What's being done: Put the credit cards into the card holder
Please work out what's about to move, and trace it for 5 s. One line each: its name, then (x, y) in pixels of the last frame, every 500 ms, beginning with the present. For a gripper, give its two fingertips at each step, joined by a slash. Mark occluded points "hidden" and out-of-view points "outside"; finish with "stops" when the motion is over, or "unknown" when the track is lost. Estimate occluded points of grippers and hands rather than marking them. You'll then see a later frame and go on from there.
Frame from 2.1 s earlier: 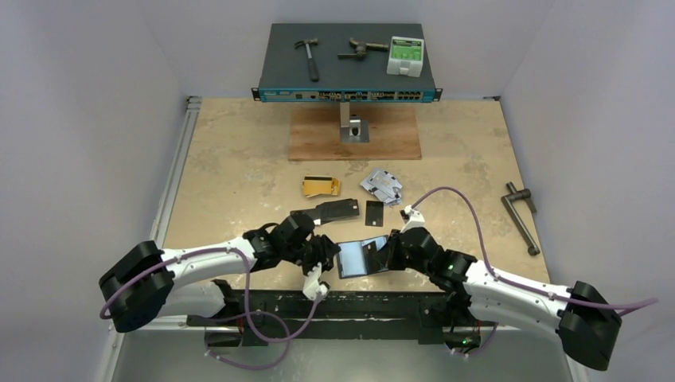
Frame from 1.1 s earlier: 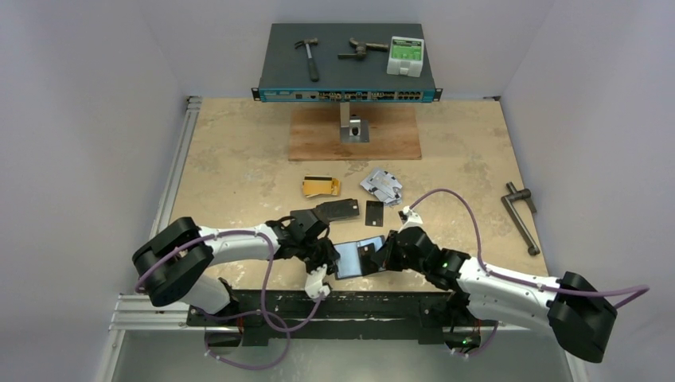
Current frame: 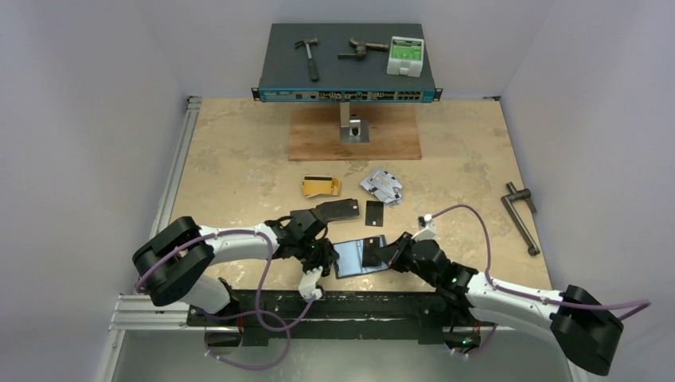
robot's right gripper: (375, 251)/(376, 252) (372, 250)/(373, 250) (370, 248)/(371, 248) (372, 248)/(373, 248) (370, 248)/(372, 248) (369, 247)/(370, 248) (367, 250)/(368, 250) (368, 259)/(369, 259) (368, 265)/(369, 265) (365, 257)/(366, 257) (367, 252)/(368, 253)

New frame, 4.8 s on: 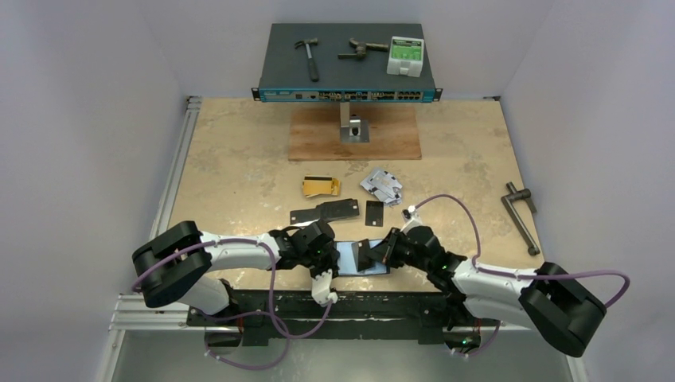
black credit card: (364, 254) (360, 255) (355, 255) (352, 255) stops
robot's left gripper: (339, 255)/(338, 256) (339, 255)/(338, 256) (339, 255)/(338, 256) (338, 254)/(338, 255) (337, 252)/(336, 252) (336, 253)/(336, 254) (336, 254)/(335, 254) (336, 254)/(335, 254) (334, 251)/(333, 251) (335, 253)/(335, 253) (329, 245)/(328, 247)
robot's right gripper: (366, 253)/(367, 253) (360, 254)/(361, 254) (355, 258)/(365, 258) (349, 260)/(361, 260) (344, 263)/(356, 262) (358, 259)/(362, 259) (361, 262)/(362, 262) (357, 260)/(359, 260) (351, 262)/(352, 261) (360, 251)/(362, 251) (360, 254)/(362, 254)

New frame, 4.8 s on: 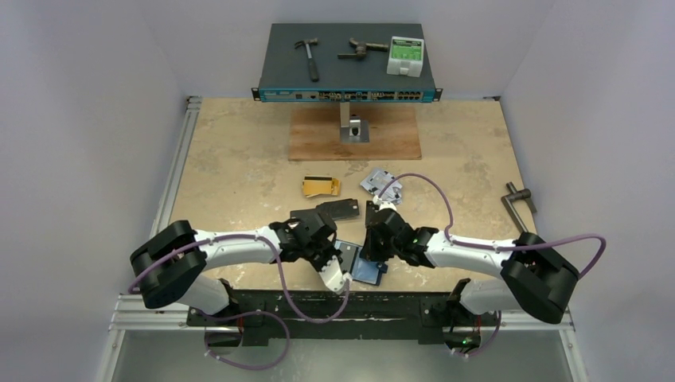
blue card holder: (358, 263) (357, 263) (355, 264) (356, 265) (364, 264) (373, 263) (380, 263) (380, 261) (377, 258) stops
black credit card: (347, 257) (346, 258) (345, 259) (345, 260) (353, 260) (361, 260) (368, 261) (368, 260) (365, 259) stops
robot's left gripper: (332, 250)/(332, 251) (323, 252)/(323, 254) (324, 252)/(323, 253) (337, 250)/(337, 251) (345, 249)/(345, 250) (348, 262)/(348, 263) (352, 259)/(352, 260) (353, 259)/(353, 260) (353, 259)/(353, 260) (344, 244)/(344, 249) (333, 197)/(337, 228)
robot's right gripper: (361, 254)/(362, 254) (359, 252)/(360, 252) (361, 256)/(362, 256) (356, 262)/(357, 262) (371, 261)/(373, 262) (377, 261)/(379, 262) (380, 259)/(382, 259) (378, 259)/(380, 259) (376, 257)/(377, 257) (380, 248)/(387, 250) (393, 179)/(415, 189)

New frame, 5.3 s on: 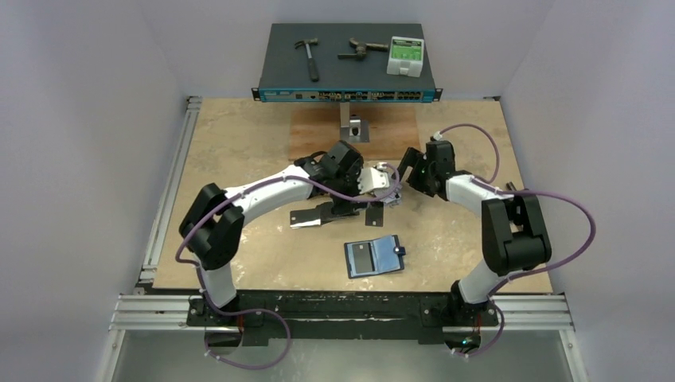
silver credit card: (384, 188) (384, 188) (384, 188) hidden (387, 191) (389, 192) (391, 193) (393, 194) (396, 195) (394, 195) (369, 198)
robot's left gripper: (347, 179)/(351, 209) (366, 154)/(372, 183) (370, 151)/(377, 179) (382, 157)/(386, 186) (374, 159)/(378, 188) (365, 159)/(371, 187) (363, 153)/(371, 181) (363, 154)/(371, 181) (362, 155)/(370, 182) (360, 158)/(368, 186) (344, 156)/(355, 185)
robot's right gripper: (393, 176)/(415, 186) (385, 173)/(403, 182) (385, 179)/(403, 187) (390, 187)/(401, 192) (399, 190)/(407, 194) (403, 190)/(411, 194) (395, 185)/(409, 193) (397, 188)/(405, 194) (403, 194)/(410, 198) (408, 193)/(409, 194) (400, 190)/(401, 191)

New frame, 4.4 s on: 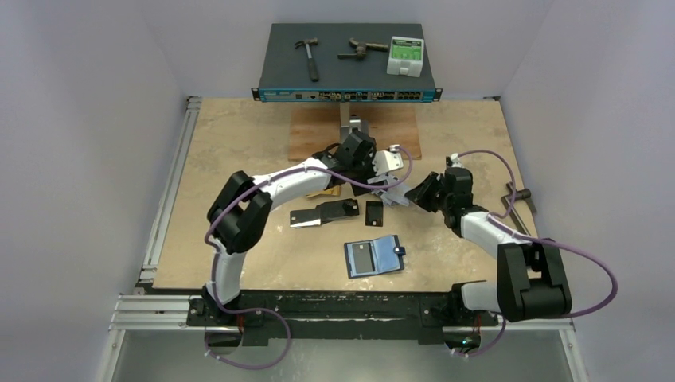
silver credit card: (399, 194) (373, 197) (347, 202) (329, 214) (319, 221) (313, 222) (311, 217) (319, 199) (326, 181) stops
robot's left gripper: (360, 158)/(368, 185) (352, 155)/(363, 185) (325, 182)/(328, 212) (314, 209)/(313, 229) (313, 227)/(312, 228) (314, 226)/(313, 227) (316, 212)/(316, 213) (326, 188)/(326, 188) (326, 182)/(326, 183) stops
robot's right gripper: (407, 194)/(409, 195) (403, 193)/(405, 193) (355, 198)/(355, 198) (326, 217)/(327, 215) (323, 216)/(324, 214) (318, 219)/(318, 217) (327, 209)/(338, 188) (332, 195)/(342, 179) (345, 179)/(354, 168) (328, 179)/(332, 174) (326, 174)/(327, 173)

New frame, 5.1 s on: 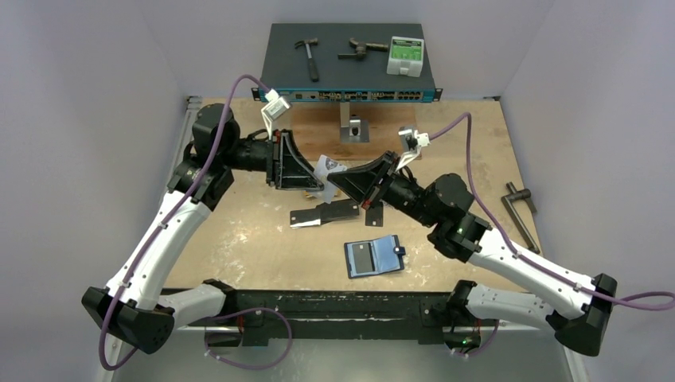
silver credit card: (326, 178) (326, 182) (324, 187) (323, 183) (327, 188) (359, 215) (397, 240) (406, 243) stops
robot's left gripper: (324, 181)/(323, 184) (321, 184)/(321, 186) (320, 186)/(320, 186) (320, 181)/(320, 181) (320, 181)/(320, 184) (314, 202)/(323, 217) (334, 232)/(342, 247) (344, 236)/(352, 250) stops
robot's right gripper: (329, 173)/(330, 172) (330, 176)/(331, 175) (326, 182)/(327, 180) (326, 190)/(327, 187) (323, 186)/(324, 185) (361, 226)/(362, 226) (399, 242)/(400, 242) (406, 244)/(408, 244) stops

